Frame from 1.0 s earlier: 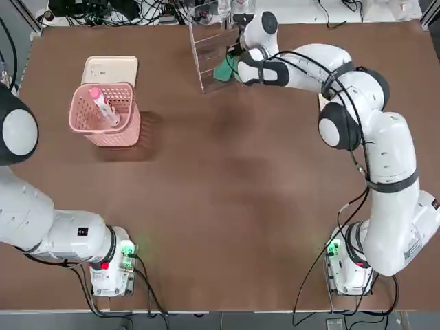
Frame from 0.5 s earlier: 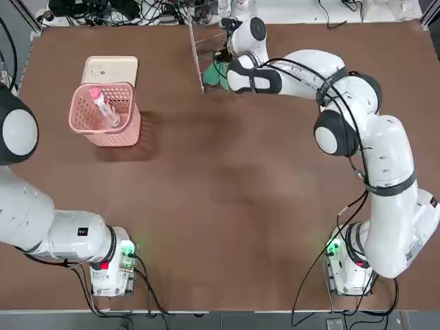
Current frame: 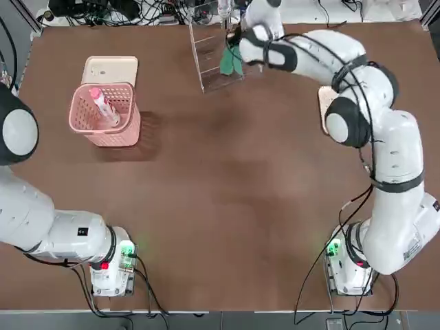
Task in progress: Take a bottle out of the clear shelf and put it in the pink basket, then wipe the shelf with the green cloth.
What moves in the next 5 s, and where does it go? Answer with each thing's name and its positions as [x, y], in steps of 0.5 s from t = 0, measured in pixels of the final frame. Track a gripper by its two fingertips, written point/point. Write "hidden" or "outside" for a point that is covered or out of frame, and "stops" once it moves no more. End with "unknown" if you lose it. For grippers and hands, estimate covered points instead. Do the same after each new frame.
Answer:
green cloth: [231, 62] [265, 65] [299, 68] [333, 72] [349, 86] [358, 97] [362, 105] [366, 109] stops
right gripper: [228, 42]/[230, 44] [262, 46]/[264, 48] [297, 50]/[299, 52] [332, 54]/[334, 56] [351, 70]/[353, 71] [362, 82]/[364, 83] [368, 91]/[370, 93] [372, 97]/[374, 99] [374, 99]/[376, 101] [376, 94]/[378, 96] [379, 78]/[381, 80]

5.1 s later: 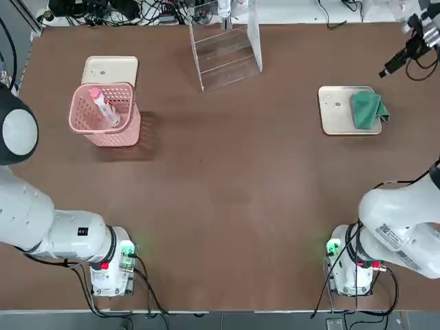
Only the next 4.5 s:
right gripper: [380, 74]/[382, 76] [364, 45]/[367, 47] [362, 20]/[379, 18] [356, 8]/[380, 8] [360, 7]/[386, 8] [364, 8]/[390, 8] [364, 12]/[390, 11] stops

